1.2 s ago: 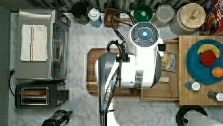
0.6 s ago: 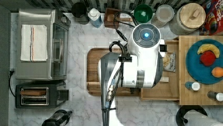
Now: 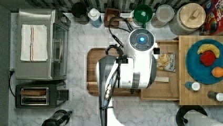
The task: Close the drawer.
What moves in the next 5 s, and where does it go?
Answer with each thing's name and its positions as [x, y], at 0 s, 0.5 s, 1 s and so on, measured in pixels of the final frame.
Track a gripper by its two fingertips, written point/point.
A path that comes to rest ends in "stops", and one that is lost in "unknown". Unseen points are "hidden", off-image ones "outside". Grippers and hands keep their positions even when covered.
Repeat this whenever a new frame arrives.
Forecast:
wooden drawer with black handle: [159, 70] [159, 70] [159, 70] [159, 70] [159, 70] [159, 70] [165, 70] [172, 70] [184, 70] [191, 70] [194, 70]
bag of chips: [160, 61] [160, 61] [160, 61] [160, 61] [160, 61] [160, 61] [166, 61] [173, 61] hidden hidden hidden
pale wooden block: [159, 79] [159, 79] [159, 79] [159, 79] [159, 79] [159, 79] [164, 79] [171, 79] hidden hidden hidden
gripper: [136, 65]/[124, 54] [128, 68]/[114, 61] [118, 76]/[107, 74] [114, 71]/[111, 71] [118, 67]/[115, 67] [126, 66]/[124, 66] [138, 68]/[135, 69] [144, 68]/[142, 68] [157, 68]/[155, 68] [167, 66]/[165, 67] [167, 65]/[165, 66]

